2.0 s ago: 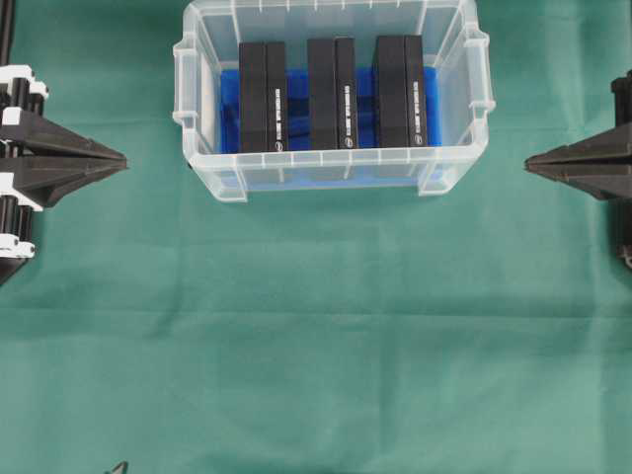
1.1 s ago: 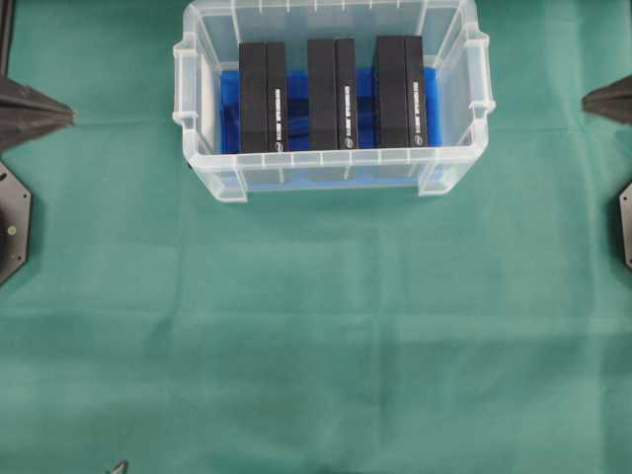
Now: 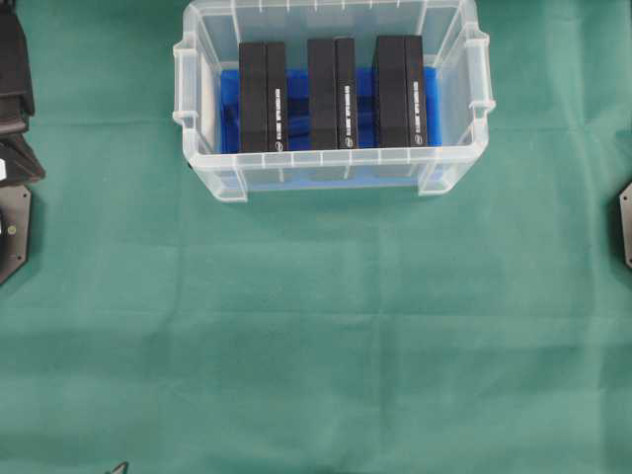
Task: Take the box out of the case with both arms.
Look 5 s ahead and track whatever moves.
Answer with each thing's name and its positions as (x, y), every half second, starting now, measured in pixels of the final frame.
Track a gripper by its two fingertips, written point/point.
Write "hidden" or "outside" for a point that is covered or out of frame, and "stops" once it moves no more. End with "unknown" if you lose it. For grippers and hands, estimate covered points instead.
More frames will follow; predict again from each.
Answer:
robot's left gripper: (33, 171)/(34, 179) (25, 169)/(30, 174) (19, 171)/(26, 172) (23, 133)/(30, 134) (40, 81)/(47, 83) (8, 89)/(80, 89) (5, 96)/(80, 99) (17, 92)/(93, 95) (75, 71)/(153, 75) (150, 57)/(226, 67) (206, 47)/(281, 61)
robot's right gripper: outside outside outside outside outside (614, 61)/outside (593, 55)/outside (586, 57)/outside (514, 51)/(594, 55) (408, 47)/(487, 45) (375, 51)/(454, 47)

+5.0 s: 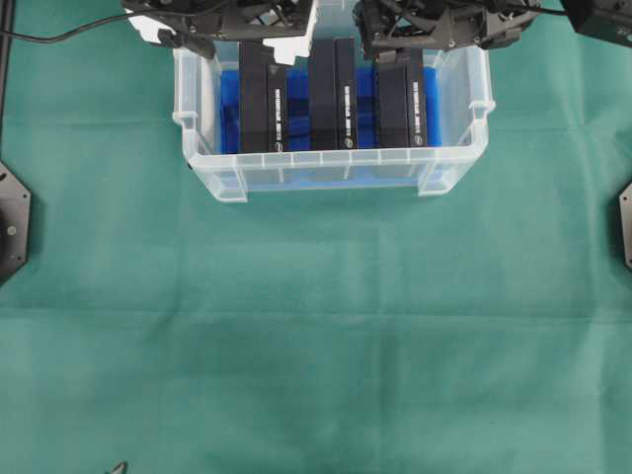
robot's left gripper: (207, 47)/(282, 61) (224, 50)/(297, 65) (224, 48)/(298, 62) (220, 51)/(294, 64) (220, 52)/(294, 63) (217, 55)/(290, 67) (220, 57)/(293, 69) (221, 75)/(289, 84) (229, 88)/(293, 96) (228, 94)/(291, 101) (230, 98)/(279, 104)
robot's right gripper: (375, 51)/(454, 47) (370, 54)/(449, 50) (370, 55)/(448, 50) (370, 55)/(448, 50) (370, 55)/(448, 51) (370, 55)/(448, 51) (372, 59)/(450, 55) (370, 86)/(442, 81) (370, 91)/(439, 85) (372, 97)/(440, 92) (382, 99)/(440, 95)

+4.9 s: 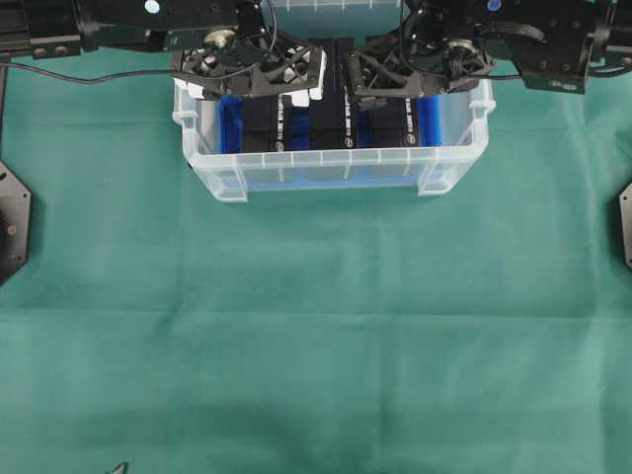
black box: (266, 108) (264, 108) (260, 103) (257, 98) (254, 82) (247, 50) (243, 24) stops
black box: (393, 102) (399, 101) (400, 95) (401, 89) (407, 73) (419, 33) (428, 18) stops
robot's left gripper: (228, 97)/(285, 104) (228, 101)/(277, 107) (226, 102)/(275, 107) (218, 91)/(269, 97) (221, 49)/(278, 54) (208, 5)/(273, 9) outside stops
robot's right gripper: (373, 98)/(440, 93) (393, 99)/(439, 94) (390, 97)/(437, 93) (384, 74)/(433, 71) (384, 31)/(438, 30) outside outside stops

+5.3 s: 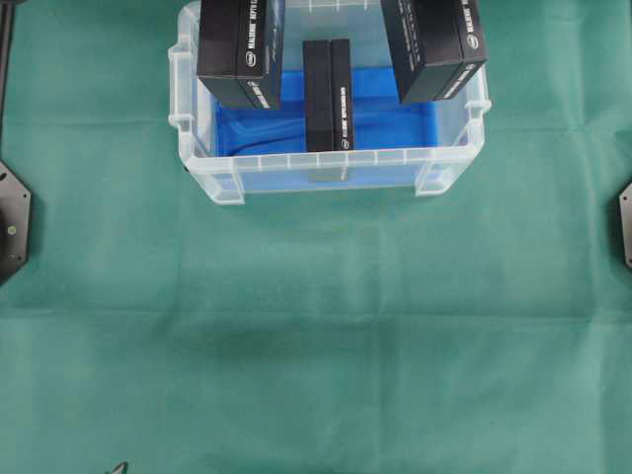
black box: (243, 26) (243, 31) (247, 87) (252, 183) (246, 234) (240, 256) (238, 257) (238, 257) (239, 259) (242, 273) (245, 287)
black box: (431, 20) (429, 25) (430, 79) (439, 172) (445, 229) (447, 255) (448, 256) (449, 256) (447, 258) (435, 274) (423, 289)
robot's left gripper: outside outside (210, 34)/(280, 43) (209, 181)/(282, 187) (201, 226)/(275, 234) (192, 227)/(265, 235) (192, 227)/(265, 235) (192, 227)/(266, 235) (192, 228)/(266, 236) (180, 249)/(249, 256) (205, 275)/(262, 277)
robot's right gripper: outside outside (401, 29)/(468, 23) (414, 180)/(483, 169) (422, 238)/(493, 229) (422, 244)/(493, 235) (423, 243)/(495, 235) (425, 244)/(497, 235) (425, 243)/(496, 234) (421, 253)/(488, 244) (402, 279)/(457, 273)

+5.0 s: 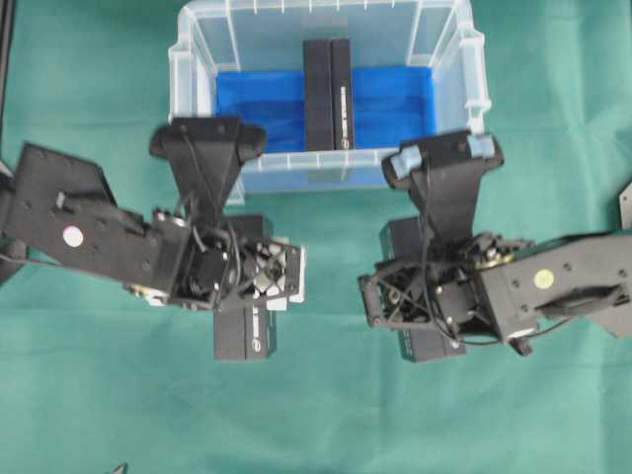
black box: (245, 287) (255, 297) (265, 304) (271, 311) stops
black box: (423, 289) (414, 293) (407, 292) stops
robot's left gripper: (206, 275)/(263, 278) (225, 289)/(277, 292) (232, 293)/(283, 297) (223, 302)/(291, 309) (221, 303)/(290, 309) (212, 274)/(291, 284) (192, 242)/(280, 252) (192, 241)/(280, 252) (187, 241)/(275, 252) (113, 246)/(201, 255) (33, 250)/(121, 252)
robot's right gripper: (402, 279)/(457, 274) (392, 285)/(442, 281) (392, 285)/(441, 280) (384, 284)/(455, 277) (377, 284)/(449, 278) (384, 268)/(465, 259) (397, 247)/(486, 235) (397, 247)/(486, 235) (400, 251)/(488, 236) (489, 231)/(577, 221) (554, 212)/outside

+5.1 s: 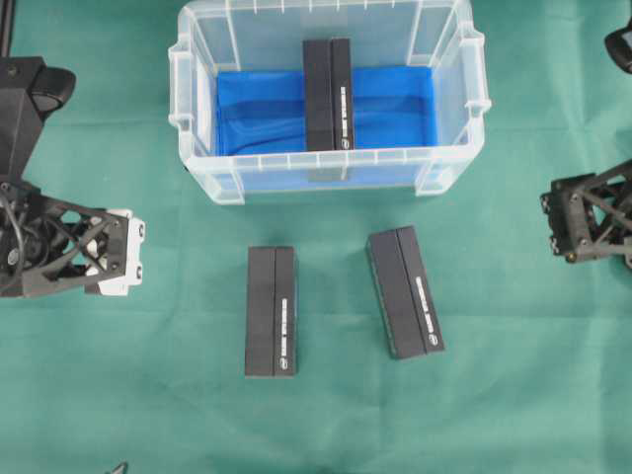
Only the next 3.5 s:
robot's left gripper: (34, 250)/(121, 252) (34, 250)/(121, 252) (32, 250)/(119, 253) (31, 180)/(118, 182) (29, 99)/(115, 100) (26, 85)/(112, 86) stops
robot's right gripper: (554, 212)/outside (553, 213)/outside (553, 212)/outside (559, 138)/outside (578, 42)/outside stops

